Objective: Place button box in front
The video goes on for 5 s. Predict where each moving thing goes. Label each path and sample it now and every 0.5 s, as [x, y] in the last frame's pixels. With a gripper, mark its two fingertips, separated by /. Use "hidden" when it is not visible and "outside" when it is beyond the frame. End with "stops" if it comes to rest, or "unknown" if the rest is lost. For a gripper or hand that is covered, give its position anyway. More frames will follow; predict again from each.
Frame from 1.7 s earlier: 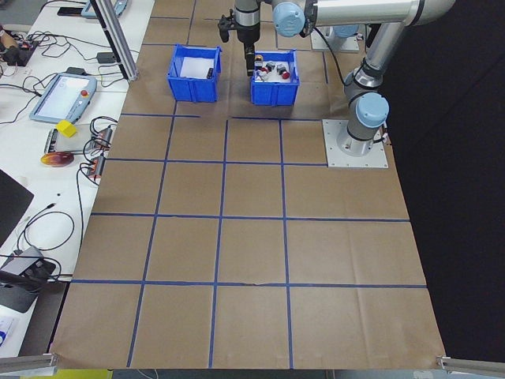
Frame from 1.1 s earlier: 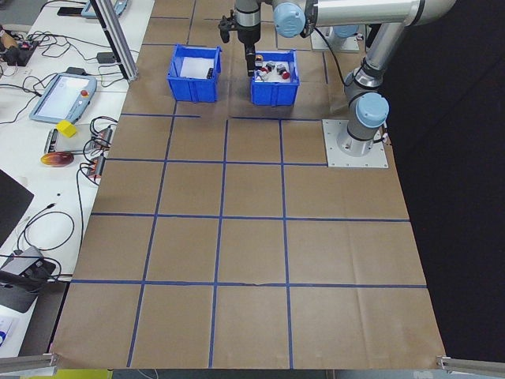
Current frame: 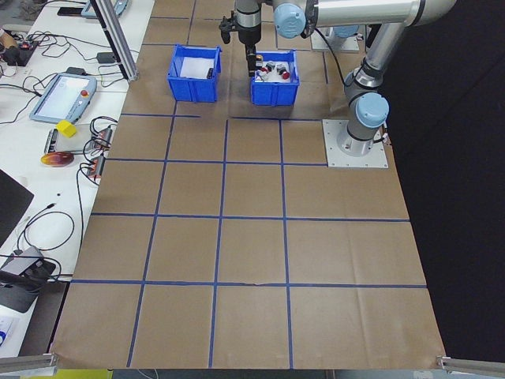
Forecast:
blue bin with one black cylinder: [194, 73] [194, 73] [194, 73] [194, 73] [194, 73] [194, 73] [194, 73] [194, 73] [192, 73] [188, 65] [187, 49]
left gripper: outside outside outside [202, 18]/[223, 22] [200, 33]/[221, 36] [199, 50]/[220, 51] [199, 60]/[220, 60] [201, 65]/[220, 66] [207, 67]/[217, 67] [207, 58]/[213, 58] outside
right gripper: [252, 77]/[252, 66] [260, 74]/[267, 68] [268, 71]/[283, 70] [277, 67]/[299, 72] [282, 67]/[305, 72] [288, 67]/[310, 72] [290, 69]/[312, 73] [291, 72]/[312, 74] [291, 73]/[308, 75] [294, 73]/[304, 74] [287, 76]/[294, 77]

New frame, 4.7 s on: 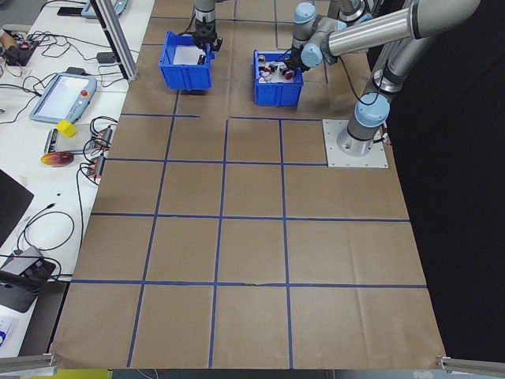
blue bin of push buttons: [278, 78] [262, 82] [247, 87] [232, 86] [217, 79] [203, 72] [192, 67] [189, 64] [192, 65] [195, 66] [197, 67]
blue bin with one black cylinder: [186, 62] [188, 41] [189, 21] [195, 9] [207, 6] [218, 3] [226, 2] [227, 3] [229, 4] [230, 5] [234, 6]
right gripper: [296, 73]/[303, 73] [282, 78]/[289, 79] [269, 83]/[275, 84] [254, 83]/[260, 84] [238, 77]/[244, 78] [223, 72]/[228, 72] [211, 67]/[217, 67] [209, 67]/[214, 67] [211, 69]/[217, 69] [213, 71]/[219, 71] [214, 70]/[221, 70]

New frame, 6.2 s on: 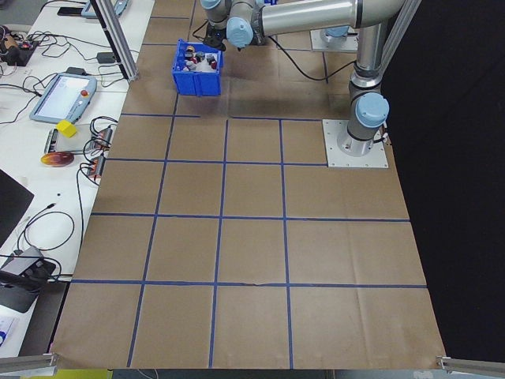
blue bin with one black cylinder: [261, 6] [263, 21] [265, 35] [267, 44] [269, 51] [271, 57] [272, 63] stops
left gripper: outside outside [283, 27]/[287, 27] [286, 36]/[291, 36] [287, 41]/[293, 42] [287, 47]/[294, 47] [287, 52]/[296, 52] outside outside outside outside
right gripper: [213, 49]/[223, 51] [231, 57]/[233, 51] [242, 62]/[240, 51] [239, 60]/[238, 49] [236, 62]/[236, 52] [233, 64]/[234, 54] [230, 66]/[232, 56] [229, 70]/[231, 59] [228, 73]/[230, 62] stops

